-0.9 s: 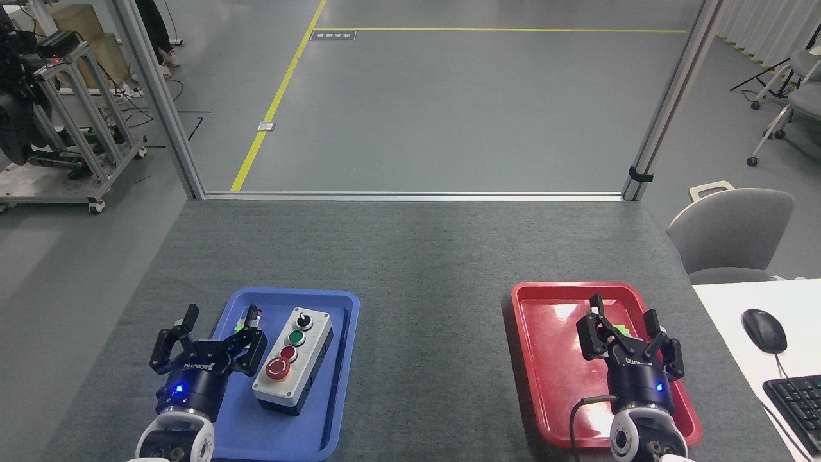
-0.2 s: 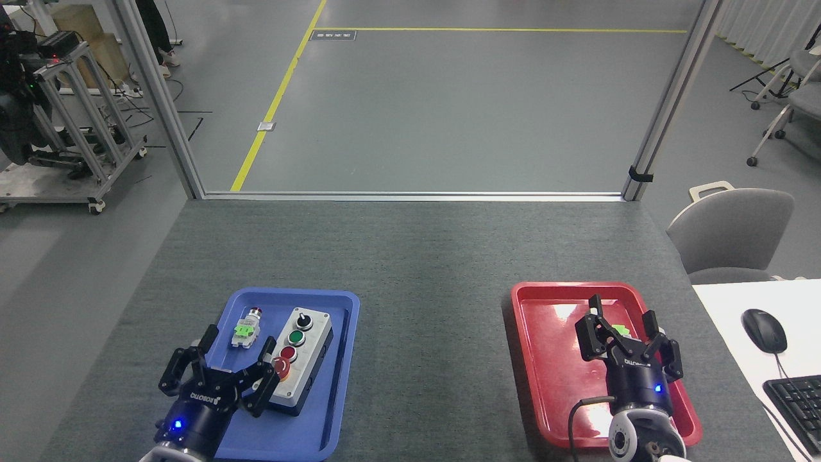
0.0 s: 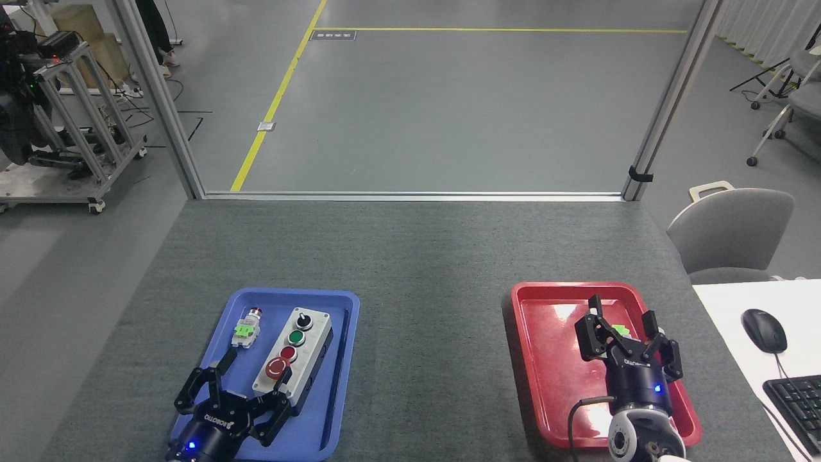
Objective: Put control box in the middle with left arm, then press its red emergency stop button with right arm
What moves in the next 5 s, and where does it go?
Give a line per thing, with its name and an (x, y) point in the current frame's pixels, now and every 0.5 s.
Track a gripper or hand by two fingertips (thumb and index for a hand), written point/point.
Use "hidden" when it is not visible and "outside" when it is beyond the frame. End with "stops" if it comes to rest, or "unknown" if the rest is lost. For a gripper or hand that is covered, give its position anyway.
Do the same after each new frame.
grey control box with buttons: (294, 361) (294, 361) (294, 361) (294, 360) (292, 352) (301, 334) (380, 323) (438, 347) (448, 354) stops
left robot hand: (287, 373)/(233, 349) (312, 386)/(259, 370) (310, 376)/(257, 362) (310, 375)/(258, 360) (305, 366)/(258, 354) (315, 349)/(268, 338) (392, 344)/(346, 324) (447, 380)/(397, 348) (461, 383)/(404, 355) (366, 403)/(315, 371) (252, 304)/(193, 296)
right robot hand: (595, 296)/(649, 312) (594, 296)/(648, 312) (593, 296)/(647, 311) (593, 295)/(647, 309) (593, 295)/(648, 309) (594, 294)/(649, 308) (595, 293)/(650, 307) (594, 293)/(649, 307) (593, 293)/(646, 307) (493, 317)/(510, 269) (419, 356)/(433, 307)
robot's left gripper: (235, 348)/(285, 364) (262, 367)/(310, 380) (259, 359)/(307, 370) (262, 358)/(308, 369) (284, 356)/(284, 356) (279, 330)/(279, 330) (376, 317)/(376, 317) (439, 350)/(439, 350) (418, 347)/(460, 373) (321, 370)/(367, 397) (195, 295)/(248, 299)
robot's right gripper: (644, 309)/(594, 296) (643, 308)/(594, 295) (643, 308)/(593, 295) (643, 306)/(593, 293) (643, 306)/(593, 293) (643, 305)/(593, 292) (644, 305)/(594, 291) (644, 304)/(594, 291) (638, 300)/(601, 290) (510, 267)/(510, 267) (431, 308)/(431, 308)

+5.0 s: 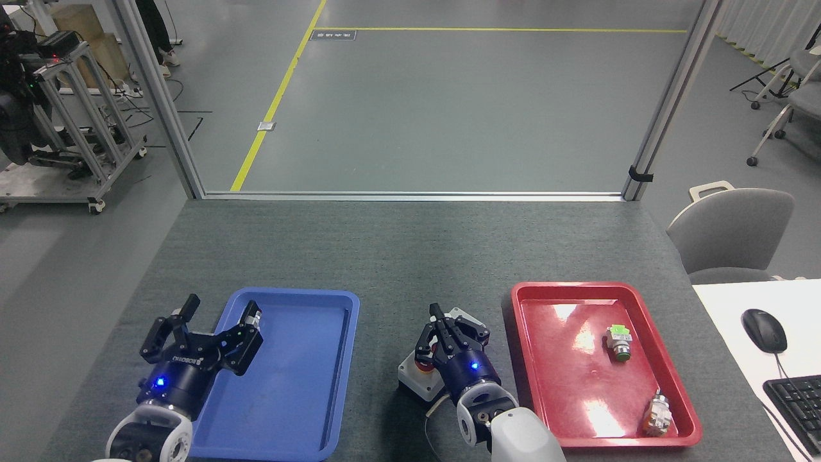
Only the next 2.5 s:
left robot hand: (253, 304)/(194, 296) (246, 289)/(189, 288) (256, 290)/(200, 290) (266, 305)/(210, 306) (285, 343)/(233, 346) (285, 343)/(233, 346)
right robot hand: (419, 355)/(434, 307) (412, 372)/(426, 324) (408, 374)/(424, 328) (449, 351)/(465, 312) (544, 298)/(567, 282) (564, 302)/(622, 313)
robot's left gripper: (196, 296)/(249, 301) (194, 287)/(246, 286) (202, 288)/(253, 287) (212, 311)/(262, 309) (234, 346)/(281, 340) (234, 346)/(281, 340)
robot's right gripper: (431, 307)/(431, 307) (420, 324)/(420, 324) (415, 337)/(415, 337) (498, 301)/(451, 299) (614, 297)/(563, 285) (613, 313)/(561, 302)

